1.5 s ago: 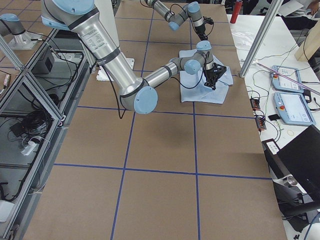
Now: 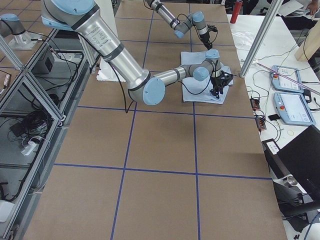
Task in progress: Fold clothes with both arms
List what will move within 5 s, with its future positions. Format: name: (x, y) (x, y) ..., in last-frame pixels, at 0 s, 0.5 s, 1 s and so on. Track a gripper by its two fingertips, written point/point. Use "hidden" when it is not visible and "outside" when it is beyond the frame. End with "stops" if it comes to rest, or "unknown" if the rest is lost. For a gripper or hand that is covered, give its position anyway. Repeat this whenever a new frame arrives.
light blue shirt: (205, 77) (205, 77) (205, 77) (205, 77) (203, 78) (191, 80) (179, 83) (168, 85) (158, 86) (153, 86) (153, 86)
robot's left gripper: (210, 51)/(211, 52) (212, 48)/(213, 49) (211, 48)/(212, 49) (210, 47)/(212, 48) (210, 47)/(212, 48) (210, 47)/(211, 48) (208, 47)/(210, 47) (194, 48)/(196, 49) (176, 52)/(179, 53) (163, 61)/(166, 62) (162, 64)/(165, 65)
robot's right gripper: (222, 94)/(218, 98) (207, 91)/(200, 100) (190, 93)/(183, 101) (190, 96)/(182, 104) (189, 98)/(186, 101) (179, 92)/(179, 92) (144, 80)/(144, 80) (117, 71)/(114, 73) (130, 67)/(121, 72) (167, 66)/(157, 72) (179, 71)/(169, 78)

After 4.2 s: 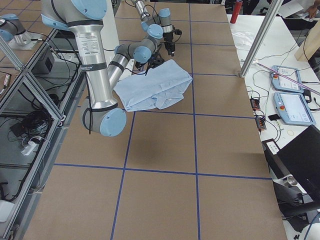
light blue shirt: (153, 86) (153, 86) (153, 86) (162, 83) (173, 78) (180, 74) stops
robot's left gripper: (170, 56)/(173, 57) (162, 63)/(165, 64) (163, 64)/(165, 65) (168, 64)/(168, 64) (187, 61)/(187, 61) (207, 60)/(208, 60) (200, 50)/(203, 52) (195, 43)/(198, 44) stops
robot's right gripper: (148, 65)/(137, 70) (176, 69)/(166, 76) (179, 71)/(169, 79) (179, 72)/(169, 79) (179, 71)/(169, 78) (178, 71)/(169, 78) (173, 66)/(165, 74) (159, 65)/(155, 73) (155, 68)/(155, 75) (153, 72)/(154, 78) (151, 77)/(152, 82)

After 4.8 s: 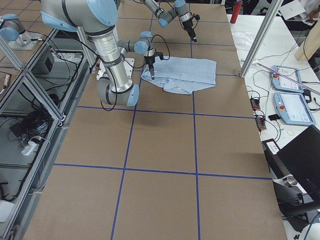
robot's right gripper: (152, 75)/(153, 80) (148, 81)/(149, 86) (147, 80)/(148, 85) (153, 70)/(147, 77) (155, 69)/(145, 74) (154, 71)/(143, 74) (152, 73)/(142, 75) (151, 73)/(141, 76) (148, 75)/(142, 77) (145, 75)/(145, 75) (145, 76)/(145, 76)

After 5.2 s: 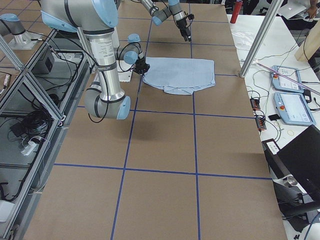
light blue shirt: (179, 74) (178, 75) (178, 75) (177, 76) (177, 76) (177, 76) (177, 75) (179, 75) (181, 75) (183, 75) (186, 75)
robot's left gripper: (188, 41)/(191, 42) (165, 49)/(169, 49) (150, 54)/(155, 55) (144, 58)/(149, 59) (142, 59)/(147, 61) (142, 60)/(146, 62) (143, 61)/(144, 62) (143, 59)/(143, 59) (146, 51)/(146, 51) (165, 48)/(165, 48) (183, 49)/(183, 49)
robot's right gripper: (144, 77)/(144, 77) (143, 79)/(142, 79) (142, 79)/(142, 79) (142, 79)/(142, 79) (142, 79)/(142, 79) (142, 79)/(142, 79) (142, 79)/(142, 79) (142, 77)/(141, 78) (146, 70)/(145, 70) (164, 66)/(164, 66) (183, 68)/(183, 68)

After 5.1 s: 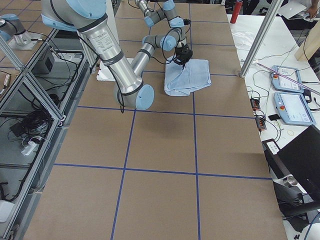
light blue shirt: (186, 76) (189, 76) (191, 76) stops
robot's left gripper: (185, 50)/(185, 50) (200, 53)/(200, 53) (206, 55)/(206, 55) (208, 56)/(208, 56) (211, 53)/(214, 54) (207, 45)/(210, 46) (201, 28)/(201, 30) (196, 10)/(193, 14) outside/(187, 2) outside outside
robot's right gripper: (185, 69)/(185, 69) (201, 73)/(201, 73) (206, 76)/(206, 76) (211, 77)/(210, 78) (221, 72)/(214, 78) (222, 82)/(214, 89) (218, 104)/(214, 115) (204, 133)/(203, 148) (187, 155)/(188, 173) (184, 157)/(184, 174) (183, 154)/(183, 171)

